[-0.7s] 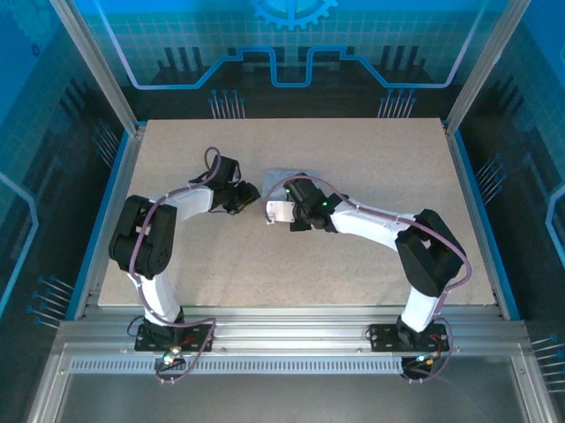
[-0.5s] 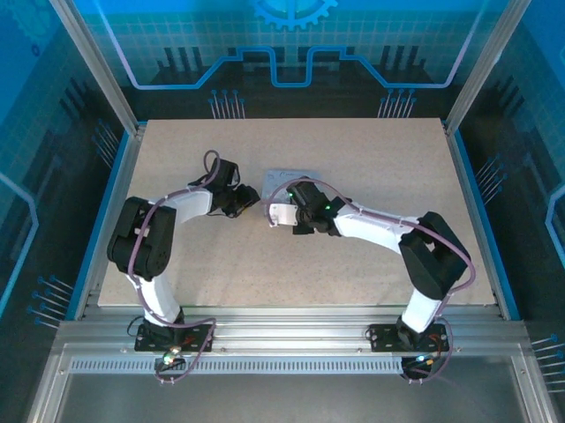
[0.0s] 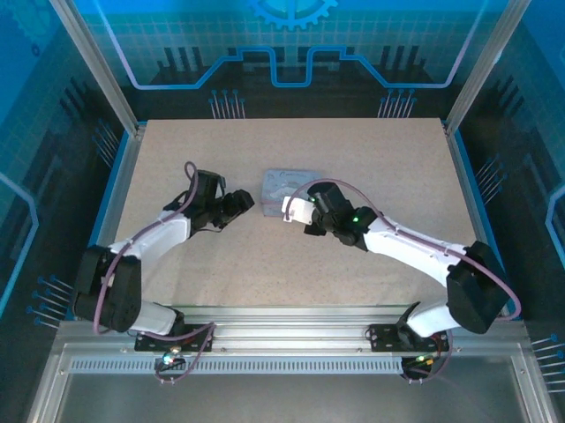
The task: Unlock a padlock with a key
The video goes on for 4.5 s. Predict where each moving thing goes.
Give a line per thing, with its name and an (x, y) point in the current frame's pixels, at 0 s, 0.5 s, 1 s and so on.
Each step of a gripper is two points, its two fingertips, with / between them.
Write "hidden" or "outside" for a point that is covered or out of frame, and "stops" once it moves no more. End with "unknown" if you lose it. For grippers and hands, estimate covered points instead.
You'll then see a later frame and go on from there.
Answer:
robot's left gripper: (233, 210)/(249, 201) (258, 224)/(276, 218) (266, 242)/(284, 237) (270, 242)/(288, 237) (269, 244)/(287, 237) (252, 238)/(275, 230) (196, 212)/(228, 204) (165, 210)/(196, 203) (171, 207)/(202, 203) (173, 197)/(203, 193)
robot's right gripper: (306, 207)/(306, 207) (321, 212)/(321, 212) (354, 206)/(354, 206) (360, 213)/(360, 213) (356, 215)/(362, 214) (360, 204)/(380, 201) (376, 207)/(410, 211) (384, 204)/(416, 209) (373, 200)/(404, 201) (372, 197)/(403, 198)

